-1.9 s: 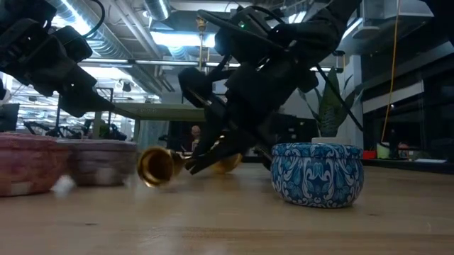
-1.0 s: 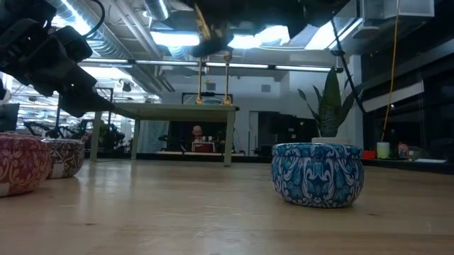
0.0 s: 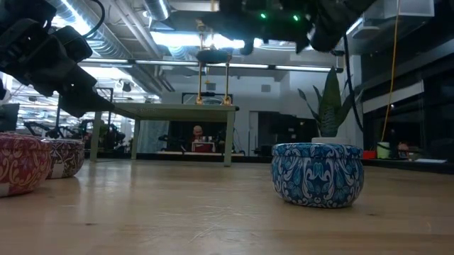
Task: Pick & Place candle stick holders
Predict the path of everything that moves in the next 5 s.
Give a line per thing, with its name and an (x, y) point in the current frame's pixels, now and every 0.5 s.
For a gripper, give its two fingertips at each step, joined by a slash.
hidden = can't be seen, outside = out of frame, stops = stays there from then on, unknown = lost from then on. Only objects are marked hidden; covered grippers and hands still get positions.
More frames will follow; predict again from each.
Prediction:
medium gold candlestick holder: (213, 25) (219, 40) (218, 45) (206, 50) (201, 47) (202, 52) (204, 57) (205, 61) stops
robot's right gripper: (203, 21)/(204, 21) (210, 40)/(210, 41) (208, 49)/(209, 49) (196, 52)/(196, 52) (191, 50)/(192, 51) (194, 53)/(194, 54) (194, 59)/(194, 60) (196, 67)/(196, 68) (194, 72)/(197, 75) (192, 71)/(198, 76) (194, 63)/(200, 68)

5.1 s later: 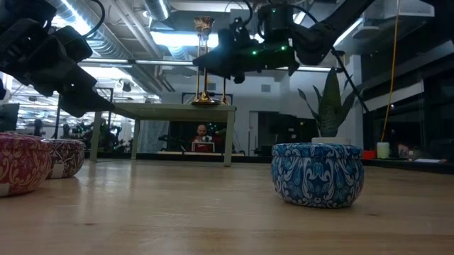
robot's right gripper: (195, 63)/(200, 68) (198, 70)/(202, 73) (203, 75)/(203, 76) (204, 73)/(205, 73) (206, 77)/(206, 77) (202, 80)/(203, 80) (204, 81)/(204, 81) (204, 86)/(206, 87) (202, 76)/(208, 78) (215, 73)/(221, 76) (233, 86)/(238, 88)

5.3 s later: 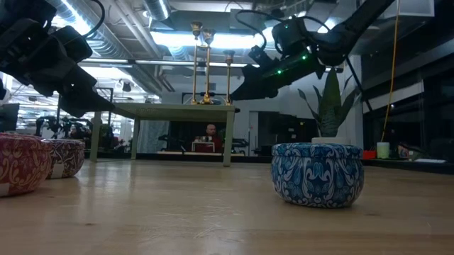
short gold candlestick holder: (228, 78) (228, 78) (228, 78) (219, 77) stops
robot's right gripper: (231, 98)/(234, 98) (229, 97)/(232, 97) (217, 96)/(220, 96) (208, 94)/(209, 94) (206, 94)/(208, 94) (207, 88)/(212, 89) (216, 86)/(221, 89) (226, 85)/(230, 88) (212, 83)/(213, 83) (208, 90)/(208, 90) (204, 93)/(204, 93)

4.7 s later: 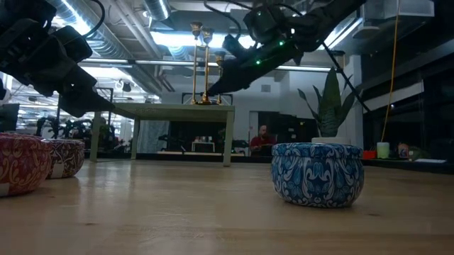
robot's left gripper: (112, 109)/(95, 86) (112, 109)/(95, 86) (111, 108)/(92, 86) (92, 88)/(33, 75) (112, 74)/(68, 81) (106, 67)/(61, 36) (60, 63)/outside (12, 75)/outside (27, 42)/outside outside outside
robot's right gripper: (208, 93)/(208, 93) (206, 92)/(206, 92) (209, 73)/(209, 73) (215, 81)/(219, 88) (216, 77)/(227, 94) (211, 70)/(221, 88) (211, 70)/(221, 88) (211, 69)/(221, 88) (210, 72)/(221, 88) stops

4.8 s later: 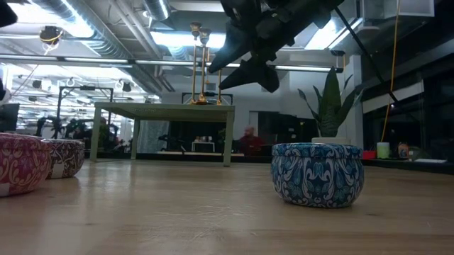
tall gold candlestick holder: hidden hidden hidden hidden hidden hidden (58, 57) (162, 46) (167, 37) (169, 44) (170, 51)
robot's left gripper: outside outside outside outside outside outside outside (166, 15)/(166, 14) (176, 14)/(176, 13) (187, 44)/(188, 44) (186, 47)/(189, 45)
robot's right gripper: (210, 73)/(220, 88) (212, 75)/(220, 88) (212, 75)/(220, 87) (213, 76)/(219, 87) (213, 76)/(218, 86) (213, 76)/(218, 86) (217, 68)/(220, 80) (246, 43)/(246, 52) (252, 54)/(252, 61) stops

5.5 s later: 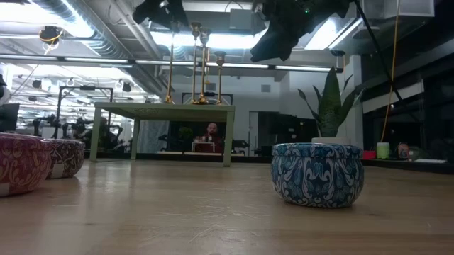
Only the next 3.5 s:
medium gold candlestick holder: (204, 67) (204, 67) (204, 67) (203, 67) (202, 67) (207, 66) (220, 63) (233, 59)
tall gold candlestick holder: (194, 64) (194, 64) (194, 64) (194, 64) (193, 64) (198, 63) (212, 60) (225, 57)
short gold candlestick holder: (220, 78) (220, 78) (220, 78) (220, 78) (219, 78) (224, 77) (238, 74) (253, 71)
tall gold candlestick holder: (172, 59) (172, 59) (172, 59) (172, 59) (171, 59) (176, 58) (188, 56) (201, 55)
green metal shelf: (164, 132) (164, 132) (164, 132) (164, 132) (162, 132) (168, 132) (182, 132) (197, 132)
robot's left gripper: (178, 31)/(186, 25) outside outside (141, 1)/outside stops
robot's right gripper: (252, 54)/(252, 61) (259, 64)/(259, 71) (250, 97)/(253, 100) (229, 117)/(234, 118) (222, 119)/(226, 120) (221, 121)/(221, 121) (228, 124)/(228, 124) (255, 122)/(256, 122)

